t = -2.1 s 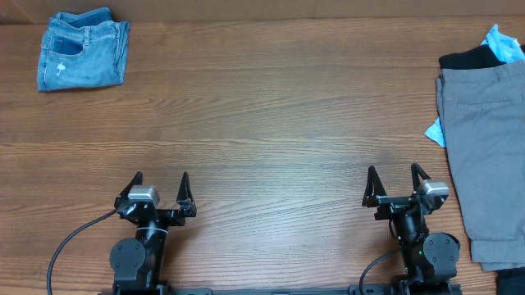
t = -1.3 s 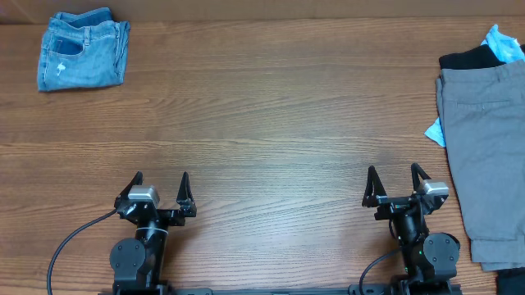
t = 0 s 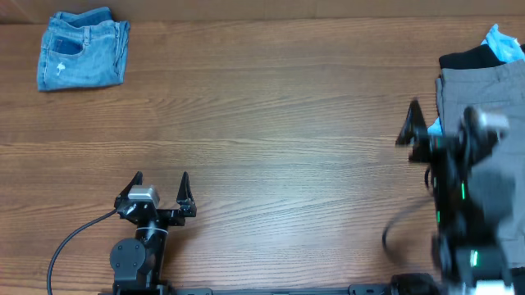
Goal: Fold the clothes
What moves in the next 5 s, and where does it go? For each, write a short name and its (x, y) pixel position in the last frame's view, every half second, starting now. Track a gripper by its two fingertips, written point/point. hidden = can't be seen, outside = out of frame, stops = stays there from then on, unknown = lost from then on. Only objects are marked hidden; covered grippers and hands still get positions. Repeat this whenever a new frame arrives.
grey shorts: (495, 159) (495, 159) (495, 159) (495, 159) (495, 159) (495, 159) (495, 159) (500, 148) (441, 123) (321, 114) (271, 120)
robot's right gripper: (414, 96)/(467, 104) (406, 80)/(450, 81) (424, 88)/(465, 84) (424, 98)/(463, 92) (439, 99)/(473, 95) (441, 98)/(451, 97) (449, 97)/(449, 97) (473, 71)/(473, 71) (377, 34)/(378, 34) (212, 98)/(212, 98) (175, 124)/(202, 111)

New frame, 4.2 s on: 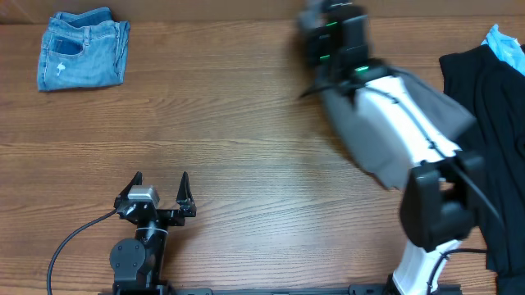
grey shorts: (386, 111) (277, 116) (267, 122) (256, 128) stops
robot's left gripper: (143, 174)/(185, 173) (143, 174)/(185, 173) (143, 174)/(185, 173) (143, 174)/(185, 173) (143, 174)/(185, 173) (143, 174)/(185, 173) (143, 174)/(185, 173) (143, 174)/(185, 173) (135, 162)/(181, 165) (108, 108)/(157, 106) (137, 71)/(159, 69)
robot's right gripper: (302, 38)/(302, 38) (185, 118)/(186, 118) (204, 101)/(234, 91) (328, 86)/(365, 93) (336, 122)/(367, 131) (343, 116)/(373, 128) (410, 77)/(437, 97) (429, 72)/(455, 93) stops

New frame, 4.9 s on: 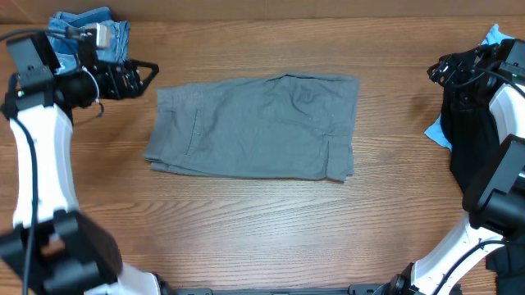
grey shorts: (256, 128) (256, 128) (256, 128) (258, 128) (256, 129) (220, 125) (207, 121) (222, 119) (237, 118) (243, 119) (243, 118)
robot's left gripper: (131, 68)/(157, 67) (139, 98)/(163, 91) (152, 114)/(172, 107) (167, 123)/(180, 117) (172, 129)/(173, 129) (128, 113)/(128, 113) (123, 82)/(123, 82) (181, 76)/(181, 76) (235, 81)/(235, 81) (251, 100)/(256, 101) (259, 97)/(279, 100)

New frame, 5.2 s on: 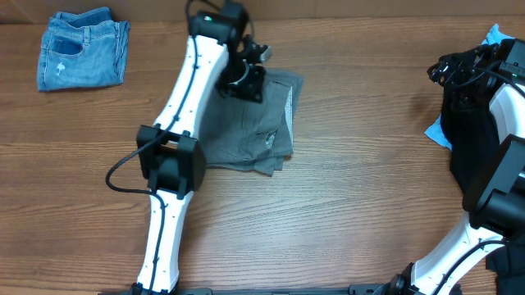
grey shorts: (242, 118) (242, 118) (242, 118) (242, 118) (242, 118) (243, 118) (245, 117) (233, 106) (180, 71) (140, 55) (116, 52)
robot's left gripper: (254, 100)/(258, 100) (266, 139)/(266, 139) (270, 152)/(271, 152) (256, 104)/(270, 108) (149, 91)/(178, 84) (182, 116)/(203, 109) (209, 113)/(221, 111) (200, 99)/(200, 99) (146, 59)/(146, 59) (109, 42)/(110, 42) (85, 36)/(85, 36)

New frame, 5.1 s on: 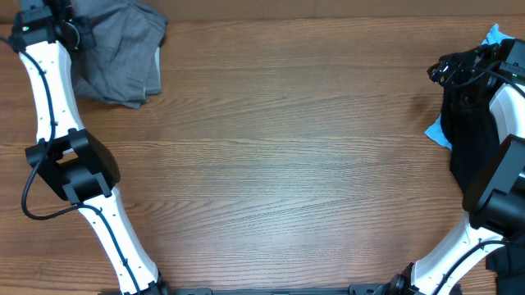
grey shorts: (112, 52) (103, 50) (93, 48) (83, 49) (80, 55) stops
robot's left gripper: (79, 36)/(79, 36) (66, 34)/(66, 34) (50, 28)/(50, 28) (29, 36)/(33, 34) (11, 51)/(27, 42) (51, 17)/(51, 17) (74, 44)/(74, 44) (32, 5)/outside (79, 1)/outside (87, 14)/(125, 1) (87, 14)/(125, 1)
robot's right gripper: (428, 72)/(455, 92) (429, 71)/(455, 92) (428, 72)/(455, 92) (428, 72)/(455, 92) (428, 72)/(455, 92) (429, 72)/(455, 92) (428, 72)/(455, 92) (428, 72)/(455, 92) (428, 72)/(455, 92) (413, 77)/(433, 100) (412, 58)/(446, 74)

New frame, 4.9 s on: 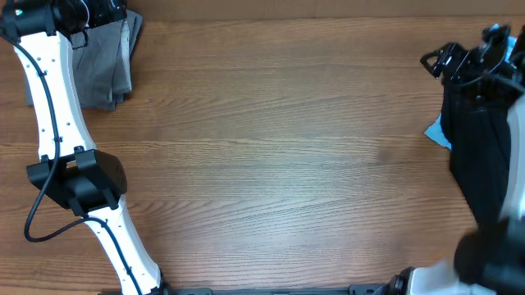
robot's left gripper: (87, 14)/(125, 1) (87, 14)/(125, 1) (87, 14)/(125, 1) (88, 14)/(125, 1) (88, 14)/(125, 1) (88, 14)/(125, 1) (88, 14)/(125, 1) (88, 14)/(125, 1) (88, 14)/(125, 1) (89, 14)/(127, 1) (122, 19)/(165, 11)
robot's right gripper: (420, 60)/(448, 80) (359, 113)/(404, 112) (363, 123)/(409, 120) (352, 142)/(392, 130) (346, 174)/(384, 160) (360, 171)/(400, 161) (360, 172)/(400, 162) stops

